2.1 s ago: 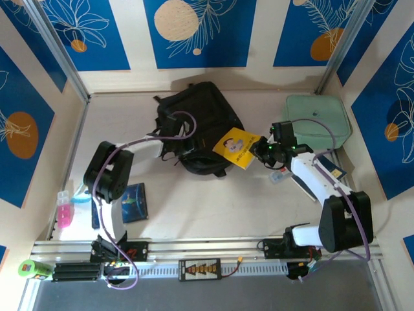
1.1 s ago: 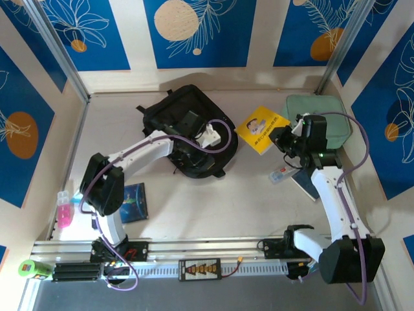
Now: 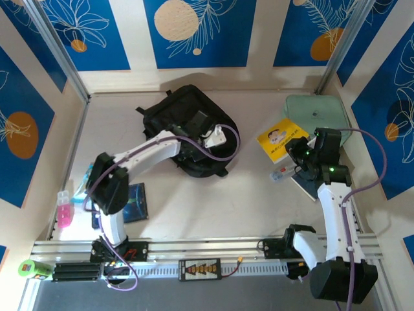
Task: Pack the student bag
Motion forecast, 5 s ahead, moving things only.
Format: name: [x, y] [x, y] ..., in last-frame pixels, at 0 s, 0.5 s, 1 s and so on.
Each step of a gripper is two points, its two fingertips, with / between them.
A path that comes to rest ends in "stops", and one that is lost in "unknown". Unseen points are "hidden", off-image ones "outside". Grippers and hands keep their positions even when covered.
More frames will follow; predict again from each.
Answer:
black backpack: [191, 132] [191, 130] [193, 131] [196, 132] [199, 132] stops
yellow book: [282, 139] [259, 138] [245, 141] [229, 138] [214, 134] [202, 131] [202, 132] hidden hidden hidden hidden
blue Little Prince book: [120, 205] [120, 205] [120, 205] [120, 205] [120, 205] [120, 205] [120, 205] [120, 205] [120, 205] [121, 204] [140, 194]
robot's left gripper: [203, 147]/[203, 148] [198, 131]/[199, 131] [198, 132]/[199, 132] [201, 130]/[202, 131] [204, 128]/[204, 129] [202, 127]/[202, 128] [203, 131]/[203, 131] [195, 131]/[208, 140] [143, 153]/[166, 151] [117, 195]/[138, 182] [139, 183]/[156, 174]
robot's right gripper: [288, 145]/[290, 147] [271, 143]/[272, 144] [255, 145]/[256, 146] [229, 136]/[230, 138] [216, 132]/[217, 134] [211, 128]/[212, 131] [216, 127]/[221, 137] [234, 133]/[245, 146] [237, 134]/[255, 146] [212, 130]/[233, 138] [211, 131]/[232, 139]

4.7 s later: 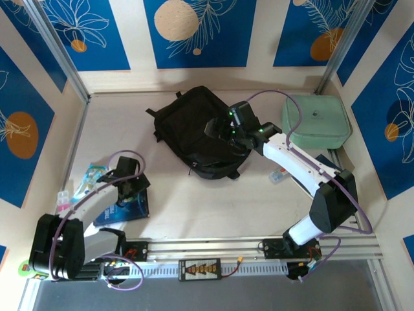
blue Little Prince book: [121, 204] [152, 187] [155, 186] [155, 186] [155, 186] [158, 188] [158, 191] [159, 192] [160, 190] [162, 189] [165, 182]
robot's left gripper: [123, 196]/[142, 183] [155, 179]/[172, 171] [138, 173]/[157, 160] [129, 203]/[143, 189] [137, 207]/[146, 196] [138, 205]/[147, 195] [139, 204]/[147, 197] [140, 205]/[148, 198] [141, 205]/[148, 198] [143, 202]/[149, 197] [153, 181]/[158, 175]
robot's right gripper: [211, 130]/[232, 139] [211, 132]/[231, 140] [185, 144]/[203, 147] [164, 166]/[173, 165] [168, 172]/[173, 171] [175, 184]/[179, 182] [178, 199]/[182, 197] [162, 174]/[170, 170] [166, 181]/[171, 178] [167, 180]/[171, 178] [171, 173]/[176, 171]

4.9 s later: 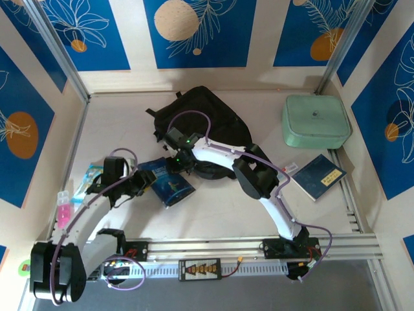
blue Little Prince book: [165, 182] [164, 179] [160, 162] [175, 126] [192, 107] [194, 106] [193, 109] [208, 114] [238, 115] [260, 122] [279, 127]
robot's left gripper: [152, 184]/[156, 178] [156, 179]/[159, 175] [151, 162]/[152, 161] [164, 126]/[165, 124] [183, 111]/[183, 109] [185, 109]/[185, 108] [184, 113]/[183, 111] [181, 130]/[191, 119] [209, 143]/[224, 152] [217, 155]/[223, 166] [220, 158]/[222, 164]
robot's right gripper: [172, 173]/[176, 171] [171, 173]/[175, 171] [174, 163]/[184, 160] [211, 139]/[223, 146] [211, 124]/[217, 137] [203, 115]/[206, 129] [207, 113]/[208, 118] [218, 123]/[219, 124] [254, 126]/[255, 127] [274, 135]/[275, 136] [285, 137]/[286, 138]

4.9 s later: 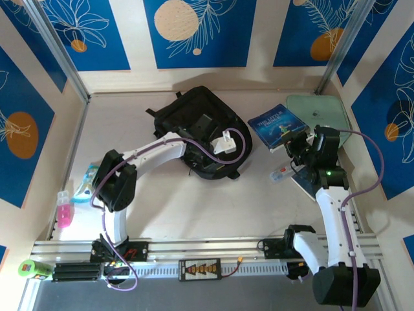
blue Little Prince book: [279, 127] [279, 128] [285, 136] [266, 142] [244, 137] [222, 133] [214, 132] [209, 131] hidden hidden hidden
robot's left gripper: [219, 158]/[222, 165] [221, 162]/[222, 166] [216, 146]/[216, 146] [211, 128]/[211, 128] [214, 130]/[214, 130] [215, 131]/[215, 131] [215, 130]/[215, 131] [212, 129]/[213, 129] [191, 132]/[191, 132] [168, 136]/[186, 143] [167, 134]/[187, 139]
robot's right gripper: [285, 136]/[286, 138] [286, 137]/[286, 139] [291, 144]/[291, 146] [275, 150]/[276, 152] [250, 147]/[250, 148] [235, 142]/[236, 144] [220, 132]/[221, 133] [217, 134]/[223, 144] [251, 142]/[261, 154] [297, 156]/[307, 171] [298, 170]/[308, 186]

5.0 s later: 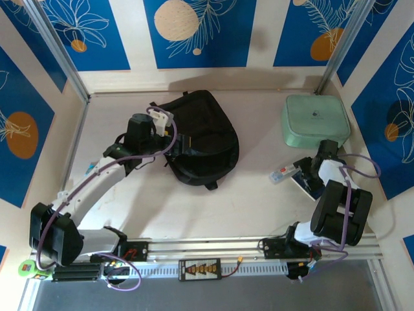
navy notebook with yellow label: [318, 177] [318, 177] [312, 179] [301, 183] [291, 187] [284, 190] [278, 190] [270, 189] [262, 188] [259, 187] [258, 186]
clear plastic stationery case: [284, 173] [284, 173] [283, 172] [281, 171] [279, 170] [277, 169] [273, 166] [267, 162] [262, 158] stops
robot's left gripper: [167, 134]/[187, 139] [174, 136]/[192, 137] [176, 138]/[194, 138] [183, 135]/[201, 134] [187, 135]/[204, 134] [193, 138]/[210, 137] [200, 142]/[217, 142] [219, 151]/[236, 155] [240, 167]/[252, 173] [239, 178]/[248, 183] [238, 180]/[244, 184]
robot's right gripper: [298, 170]/[307, 186] [295, 173]/[303, 190] [304, 161]/[313, 178] [296, 165]/[305, 183] [266, 176]/[277, 192] [260, 179]/[272, 194] [280, 171]/[292, 187] [257, 170]/[270, 182] [273, 180]/[284, 192] [267, 192]/[274, 200] [266, 189]/[272, 196]

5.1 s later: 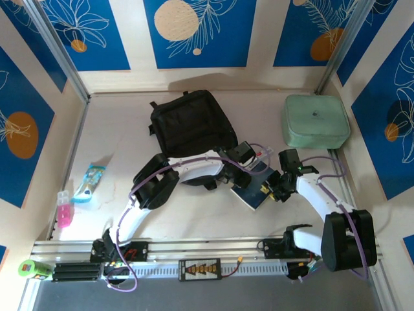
navy notebook with yellow label: [257, 185] [256, 183] [263, 176] [250, 146] [230, 142] [221, 139] [214, 127] [203, 106] [201, 97] [201, 101] [201, 102]
robot's left gripper: [238, 180]/[245, 184] [238, 180]/[244, 184] [236, 157]/[248, 164] [204, 137]/[221, 137] [210, 134]/[224, 133] [209, 139]/[215, 138] [207, 135]/[208, 134] [195, 110]/[196, 109] [194, 103]/[195, 102] [195, 107]/[196, 106] [195, 108]/[195, 106]
robot's right gripper: [266, 188]/[271, 194] [268, 189]/[269, 191] [273, 177]/[273, 177] [264, 151]/[264, 151] [240, 143]/[240, 143] [236, 142]/[236, 142] [233, 137]/[242, 143] [232, 126]/[238, 141] [216, 117]/[216, 133] [212, 110]/[210, 120] [210, 113]/[210, 115]

